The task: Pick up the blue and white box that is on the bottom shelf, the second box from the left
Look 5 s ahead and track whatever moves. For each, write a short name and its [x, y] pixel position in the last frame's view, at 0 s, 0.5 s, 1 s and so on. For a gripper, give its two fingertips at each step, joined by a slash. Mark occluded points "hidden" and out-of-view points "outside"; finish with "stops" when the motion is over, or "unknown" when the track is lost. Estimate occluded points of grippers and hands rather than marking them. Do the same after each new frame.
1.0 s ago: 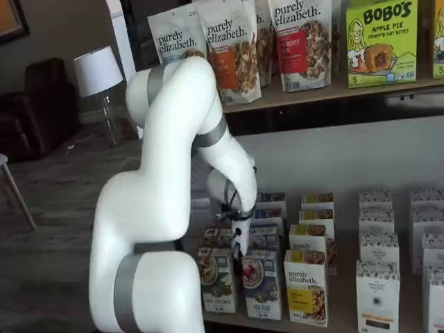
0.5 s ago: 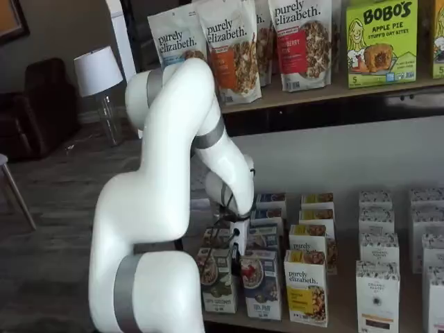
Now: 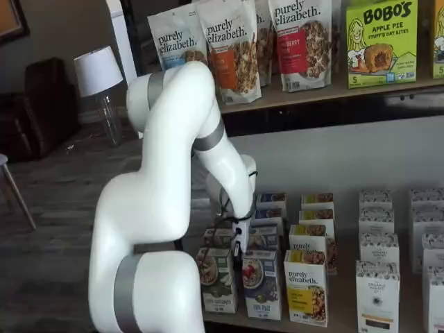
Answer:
gripper: [238, 267]/[243, 244] [243, 265]/[248, 242] [246, 266]/[251, 243] [249, 267]/[254, 245] [252, 271]/[257, 249] [254, 274]/[258, 253] [255, 275]/[259, 254] [256, 276]/[260, 255] [257, 275]/[260, 260] [257, 274]/[260, 260] [257, 273]/[259, 263]

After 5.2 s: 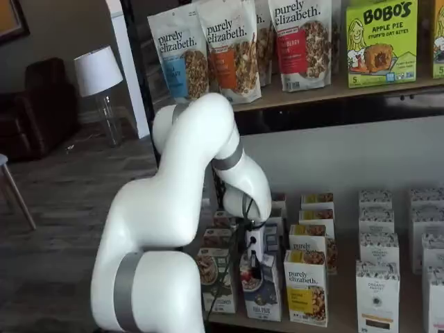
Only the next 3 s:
blue and white cereal box: [261, 287] [258, 289] [254, 292] [249, 297] [244, 301] [240, 301] [237, 300]
gripper: [257, 273]/[259, 263] [254, 275]/[256, 264] [250, 278]/[252, 267] [245, 283]/[247, 273] [240, 290]/[242, 279] [235, 289]/[238, 278] [229, 280]/[232, 269]

